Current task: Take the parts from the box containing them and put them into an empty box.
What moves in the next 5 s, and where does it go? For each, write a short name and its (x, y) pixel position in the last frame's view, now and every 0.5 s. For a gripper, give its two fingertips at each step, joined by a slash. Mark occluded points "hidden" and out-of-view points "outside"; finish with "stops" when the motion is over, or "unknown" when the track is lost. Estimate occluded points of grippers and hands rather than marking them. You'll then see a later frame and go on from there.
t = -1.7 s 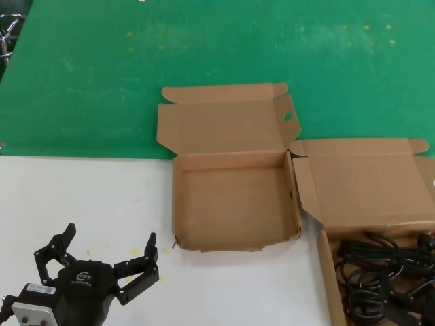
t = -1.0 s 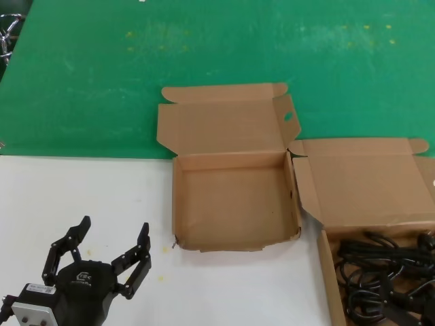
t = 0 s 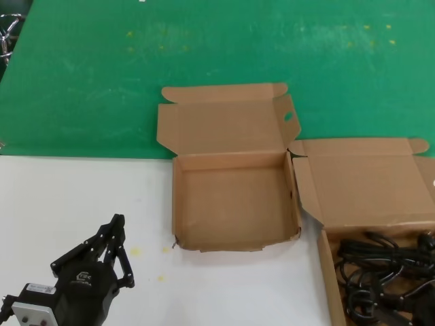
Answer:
bundled black power cord: (387, 254) (387, 254) (387, 254) (387, 254) (387, 254) (387, 254) (387, 254) (387, 253) (387, 249) (388, 242) (384, 204)
right gripper: (374, 276)/(434, 251) (367, 286)/(424, 242) (370, 303)/(408, 238) (379, 307)/(400, 233) (386, 302)/(395, 231) (389, 299)/(390, 229) (390, 295)/(387, 225) (387, 278)/(382, 231) (384, 258)/(381, 238) (383, 245)/(382, 238) (380, 208)/(380, 201)

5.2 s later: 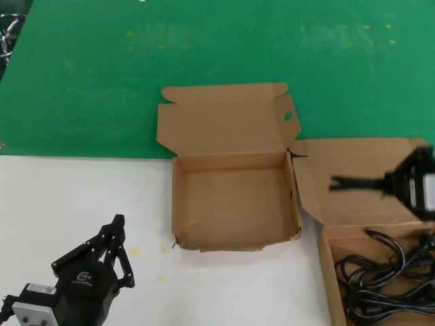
bundled black power cord: (381, 184) (333, 120) (283, 127) (250, 140) (243, 162) (243, 174) (242, 185) stops
left gripper: (117, 215)/(122, 216) (117, 215)/(122, 216) (117, 215)/(122, 216) (117, 215)/(122, 216) (117, 215)/(122, 216) (117, 215)/(122, 216) (117, 215)/(122, 216) (117, 215)/(122, 216) (117, 215)/(122, 216) (109, 215)/(131, 217) (88, 219)/(141, 225)
right gripper: (377, 187)/(377, 181) (328, 123)/(328, 116) (277, 130)/(277, 123) (245, 143)/(244, 136) (238, 164)/(237, 157) (236, 157)/(240, 129) (235, 149)/(243, 102) (242, 119)/(296, 64) (257, 113)/(328, 65) (257, 113)/(328, 65) (274, 137)/(346, 97)

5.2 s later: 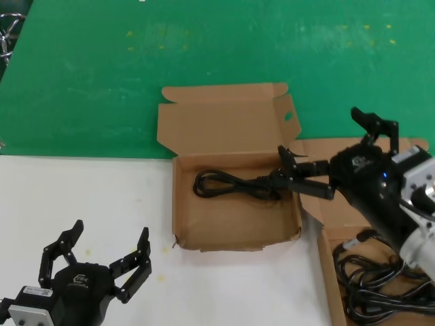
left gripper: (80, 221)/(145, 228) (68, 228)/(147, 236) (61, 231)/(145, 239) (59, 232)/(142, 241) stops
right gripper: (281, 147)/(353, 109) (304, 175)/(380, 147) (332, 207)/(409, 189) (359, 240)/(434, 229) (374, 260)/(434, 250) (378, 265)/(434, 256) stops

